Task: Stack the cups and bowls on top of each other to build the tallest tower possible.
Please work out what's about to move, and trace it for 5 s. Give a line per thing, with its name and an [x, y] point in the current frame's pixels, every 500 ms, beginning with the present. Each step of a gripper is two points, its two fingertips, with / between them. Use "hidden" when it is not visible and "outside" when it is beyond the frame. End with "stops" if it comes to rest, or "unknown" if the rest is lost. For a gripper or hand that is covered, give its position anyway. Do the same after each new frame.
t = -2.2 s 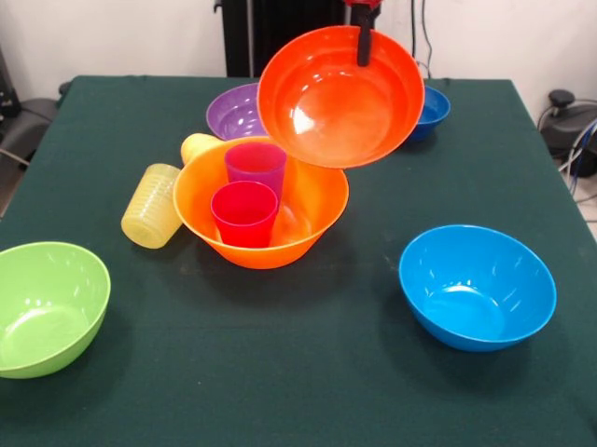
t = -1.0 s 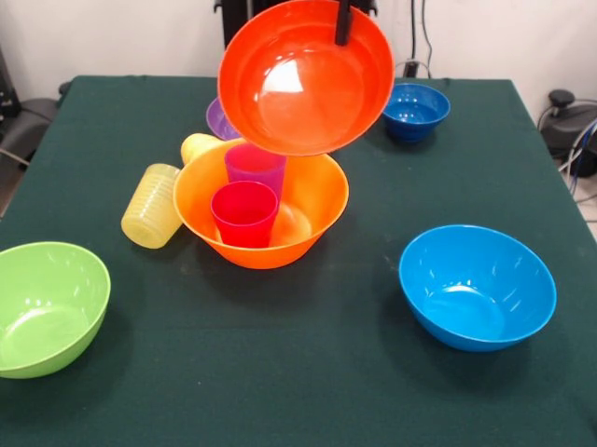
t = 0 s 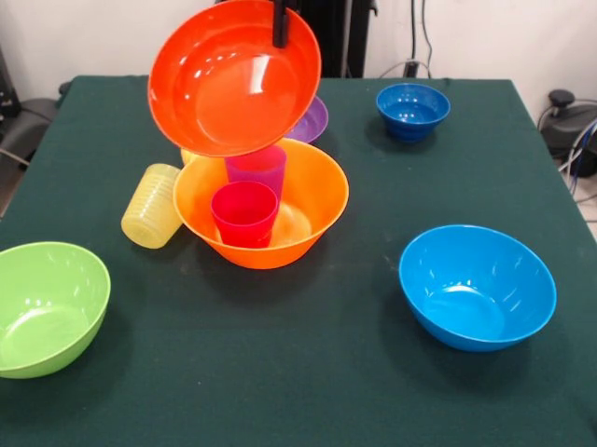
red-orange bowl: [234, 77] [240, 90] [258, 107] [245, 115] [238, 119] [248, 119] [246, 135] [210, 146] [225, 138] [253, 128] [259, 126]
robot gripper: [279, 46]/[285, 43] [283, 58]/[288, 54] [295, 74]/[299, 69] [282, 82]/[287, 77] [275, 87]/[281, 82] [285, 88]/[290, 83] [284, 105]/[290, 101] [260, 118]/[267, 115] [273, 112]/[279, 108] [298, 103]/[305, 100] [303, 102]/[310, 98]

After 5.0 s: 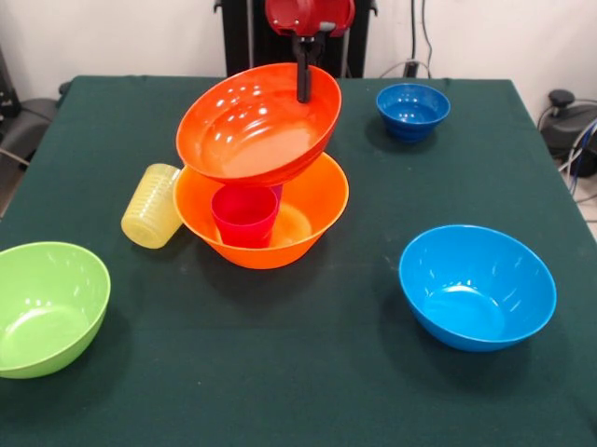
red-orange bowl: [259, 126] [266, 136] [280, 149] [274, 151] [245, 142] [229, 137] [235, 143] [247, 148] [243, 149] [242, 150] [250, 152]
robot gripper: [303, 102]/[310, 98] [308, 112]/[314, 108] [308, 124]/[315, 120] [301, 127]/[308, 123] [286, 121]/[292, 117] [273, 115]/[280, 111] [277, 123]/[283, 119] [278, 129]/[285, 125] [273, 129]/[279, 125] [272, 129]/[279, 124] [280, 132]/[286, 127]

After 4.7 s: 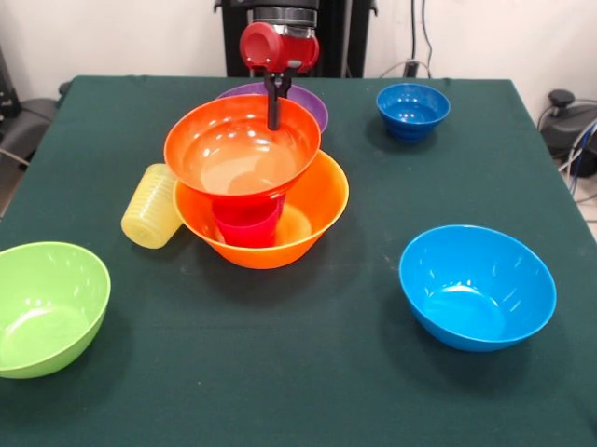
red-orange bowl: [243, 150] [255, 153] [267, 152] [270, 153] [270, 153] [270, 153] [268, 153] [262, 155] [268, 158] [273, 155] [279, 151]
robot gripper: [273, 129]/[280, 124] [284, 133]/[290, 129] [290, 135]/[301, 129] [285, 137]/[304, 128] [282, 138]/[302, 128] [283, 136]/[303, 126] [280, 131]/[300, 122] [279, 125]/[299, 117] [291, 129]/[309, 122] [303, 131]/[320, 123] [311, 95]/[328, 92]

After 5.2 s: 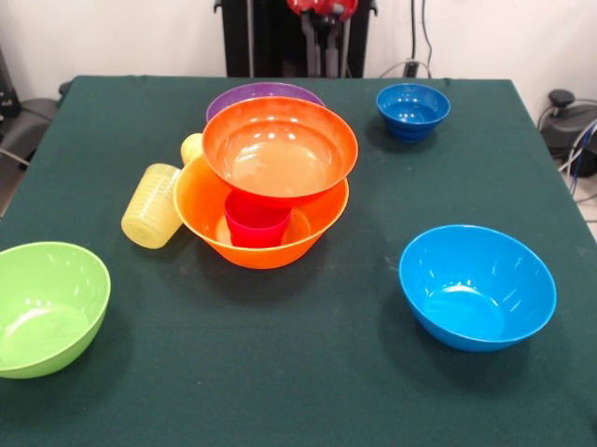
robot gripper: [314, 75]/[332, 75] [303, 39]/[323, 44] [298, 35]/[322, 31] [301, 38]/[326, 24] [304, 49]/[332, 30] [304, 56]/[333, 34] [289, 46]/[318, 27] [272, 33]/[300, 18] outside outside outside

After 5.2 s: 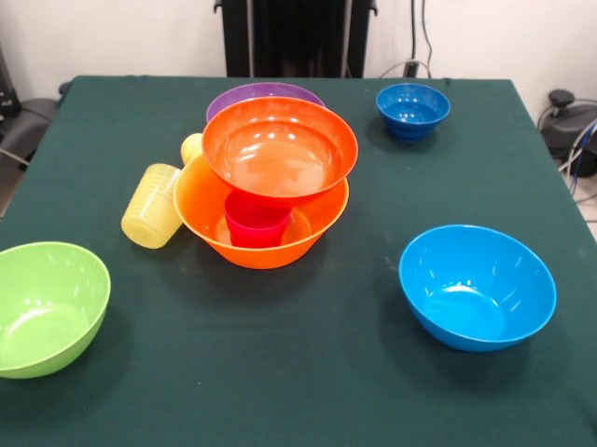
robot gripper: outside outside outside outside outside [233, 35]/[240, 47] [227, 50]/[236, 61] [145, 37]/[169, 48] [75, 19]/[111, 30] [150, 33]/[168, 46] [147, 31]/[165, 44]

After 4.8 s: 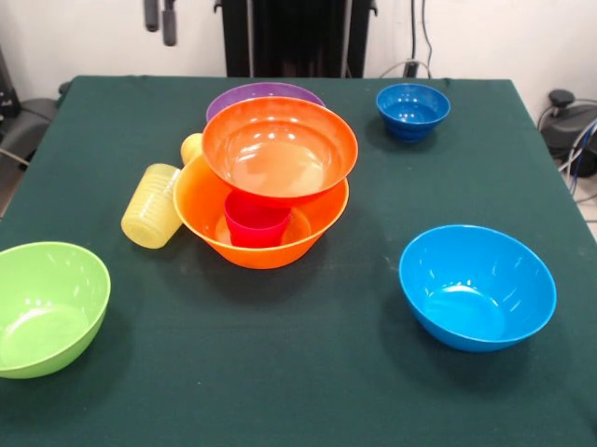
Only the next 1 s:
robot gripper: [152, 30]/[170, 44] [135, 35]/[153, 45] [156, 25]/[179, 42]

